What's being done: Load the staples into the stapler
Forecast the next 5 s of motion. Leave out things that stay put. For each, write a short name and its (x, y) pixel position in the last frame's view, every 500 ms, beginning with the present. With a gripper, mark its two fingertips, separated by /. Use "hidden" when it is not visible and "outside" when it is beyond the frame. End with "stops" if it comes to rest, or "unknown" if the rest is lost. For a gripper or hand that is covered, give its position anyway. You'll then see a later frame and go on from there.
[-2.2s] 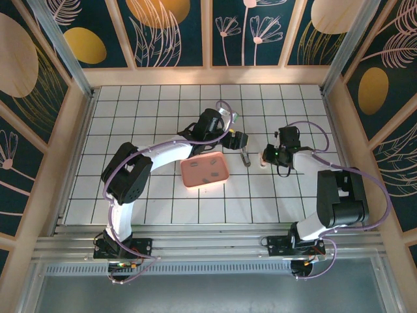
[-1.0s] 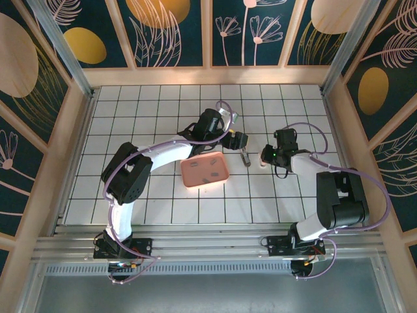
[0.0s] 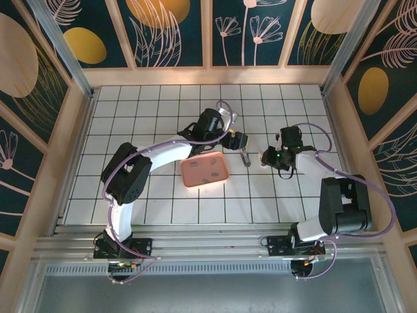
robot's left gripper: (233, 132)/(246, 138) (233, 132)/(246, 138) (233, 132)/(246, 138) (233, 132)/(246, 138) (232, 133)/(246, 139) (232, 133)/(246, 139) (235, 125)/(249, 131) (234, 122)/(249, 127) (235, 125)/(249, 130) (238, 132)/(250, 137) (241, 138)/(251, 142)
robot's right gripper: (264, 159)/(269, 161) (266, 161)/(268, 162) (266, 159)/(268, 159) (265, 160)/(267, 161) (265, 162)/(270, 164) (262, 158)/(268, 160) (257, 153)/(263, 155) (254, 155)/(258, 158) (254, 159)/(258, 162) stops

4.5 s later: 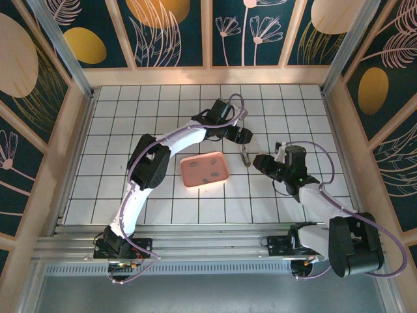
robot's left gripper: (238, 132)/(250, 137) (241, 138)/(251, 142) (241, 143)/(250, 146) (243, 142)/(252, 146) (250, 148)/(257, 152) (246, 153)/(254, 158) (222, 142)/(233, 146) (203, 149)/(215, 150) (203, 148)/(215, 149) (203, 147)/(216, 147) (201, 142)/(215, 144)
robot's right gripper: (253, 160)/(257, 162) (254, 160)/(258, 162) (254, 160)/(258, 162) (254, 160)/(259, 163) (255, 161)/(259, 163) (255, 162)/(259, 165) (258, 153)/(264, 155) (248, 156)/(254, 157) (248, 157)/(252, 158) (247, 158)/(253, 159) (254, 148)/(266, 150)

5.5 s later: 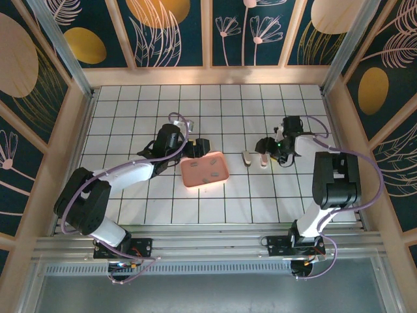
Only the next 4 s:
robot's left gripper: (195, 142)/(209, 143) (195, 142)/(209, 143) (191, 139)/(206, 140) (141, 127)/(163, 123) (105, 147)/(129, 136) (97, 164)/(121, 153) (105, 149)/(128, 142) (104, 146)/(127, 139) (105, 145)/(128, 139)
robot's right gripper: (257, 150)/(270, 157) (252, 154)/(263, 160) (259, 145)/(272, 150) (272, 119)/(292, 124) (285, 123)/(307, 127) (290, 138)/(311, 144) (284, 142)/(305, 146) stops

